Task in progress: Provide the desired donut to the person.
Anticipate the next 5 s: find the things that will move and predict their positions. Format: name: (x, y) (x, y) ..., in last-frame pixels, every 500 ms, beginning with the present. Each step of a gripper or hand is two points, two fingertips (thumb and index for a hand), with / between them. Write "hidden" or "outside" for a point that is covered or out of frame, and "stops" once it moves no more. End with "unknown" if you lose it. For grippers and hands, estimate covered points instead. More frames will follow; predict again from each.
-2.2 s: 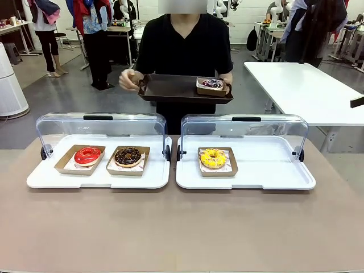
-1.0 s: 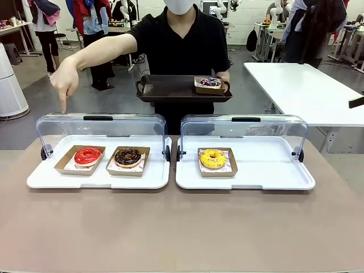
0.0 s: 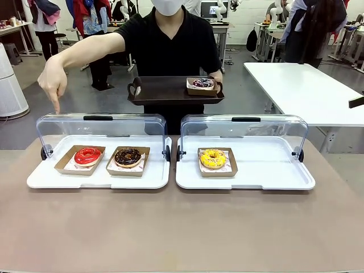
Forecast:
dark brown serving tray with handles: (176, 91) (175, 91) (179, 89) stops
purple and white donut in a cardboard box: (202, 86) (201, 86) (205, 86) stops
hand on the left: (60, 96)/(58, 113) (61, 96)/(60, 113) (67, 94)/(65, 112) (69, 93)/(67, 110) stops
hand on the right: (212, 78)/(218, 90) (211, 78)/(218, 90) (215, 77)/(221, 89) (220, 78)/(226, 90) stops
robot's left gripper: outside (6, 160)/(17, 139) (26, 174)/(39, 153) (26, 173)/(40, 152) (26, 174)/(40, 153) (39, 172)/(52, 153) (49, 175)/(62, 158) (50, 178)/(64, 160) (55, 178)/(68, 161) (63, 175)/(67, 170) (64, 172)/(65, 171)

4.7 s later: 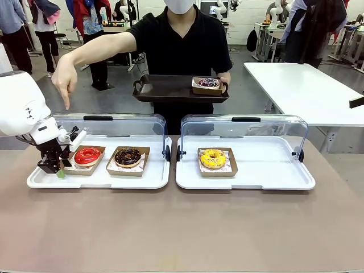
red glazed donut in a cardboard box: (81, 160) (82, 160) (74, 167) (64, 162) (62, 125) (63, 106) (65, 101) (66, 98) (77, 89) (100, 89) (122, 90)
dark brown serving tray with handles: (181, 89) (181, 89) (181, 89) (181, 91) (181, 92) (179, 92) (176, 92) (172, 98) (169, 103) stops
purple and white donut in a cardboard box: (208, 86) (208, 86) (208, 86) (209, 88) (208, 89) (207, 89) (206, 89) (206, 94) (205, 98) stops
hand on the left: (71, 92)/(68, 109) (71, 91)/(68, 107) (80, 85)/(76, 97) (104, 80)/(98, 87) (131, 83)/(126, 91) (140, 83)/(135, 92) (136, 82)/(130, 92) (129, 87)/(121, 99) (124, 92)/(116, 103) stops
hand on the right: (220, 79)/(224, 90) (220, 79)/(224, 90) (220, 79)/(225, 90) (220, 80)/(225, 92) (221, 82)/(225, 93) (220, 82)/(225, 93) (219, 81)/(224, 93) (222, 85)/(227, 97) (222, 88)/(227, 101) stops
robot's left gripper: (61, 177)/(68, 167) (64, 172)/(65, 170) (55, 177)/(55, 177) (29, 179)/(29, 178) (27, 138)/(28, 138) (35, 113)/(35, 112) (35, 113)/(35, 113) (35, 113)/(35, 113) (47, 93)/(47, 93) (89, 82)/(89, 81) (113, 89)/(113, 89)

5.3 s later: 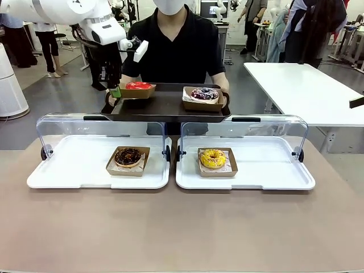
red glazed donut in a cardboard box: (135, 90) (135, 94) (135, 96) (133, 96) (131, 96) (139, 94) (167, 91) (205, 86) (241, 83) (266, 86) (292, 90)
dark brown serving tray with handles: (166, 103) (165, 103) (164, 103) (163, 103) (162, 103) (172, 99) (199, 94) (230, 87) (255, 82) (272, 83) (289, 84)
purple and white donut in a cardboard box: (203, 98) (202, 98) (202, 98) (200, 98) (199, 98) (205, 94) (225, 87) (248, 78) (264, 73) (273, 74) (283, 76)
hand on the left: (122, 91)/(113, 103) (121, 91)/(112, 103) (120, 91)/(111, 104) (118, 90)/(110, 104) (115, 90)/(108, 102) (121, 88)/(117, 100) (147, 87)/(149, 99) (186, 85)/(191, 93) (226, 85)/(230, 90) (260, 92)/(260, 96) (295, 98)/(289, 102)
hand on the right: (219, 88)/(225, 101) (218, 88)/(224, 101) (217, 88)/(223, 101) (216, 88)/(222, 101) (214, 87)/(220, 100) (218, 85)/(224, 96) (228, 79)/(235, 87) (230, 73)/(238, 78) (241, 70)/(247, 74) (247, 71)/(251, 76) (253, 73)/(256, 78)
robot's left gripper: (117, 96)/(117, 96) (117, 104)/(121, 97) (118, 105)/(123, 97) (116, 106)/(124, 93) (108, 103)/(117, 89) (36, 114)/(56, 94) (8, 133)/(29, 111) (9, 133)/(30, 111) (9, 133)/(30, 111) (9, 132)/(30, 110) outside/(9, 81)

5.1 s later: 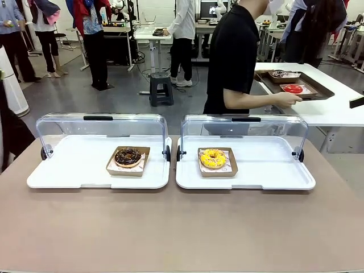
red glazed donut in a cardboard box: (297, 91) (304, 97) (311, 103) stops
dark brown serving tray with handles: (293, 85) (300, 91) (307, 98) stops
purple and white donut in a cardboard box: (284, 76) (291, 83) (297, 89) stops
hand on the left: (301, 100)/(295, 104) (309, 104)/(306, 109) (316, 109)/(317, 114) (317, 109)/(320, 114) stops
hand on the right: (254, 73)/(257, 78) (268, 78)/(267, 82) (282, 82)/(277, 86) (285, 83)/(279, 87) stops
robot's left gripper: outside/(1, 78) outside outside/(2, 112) outside/(0, 111) outside stops

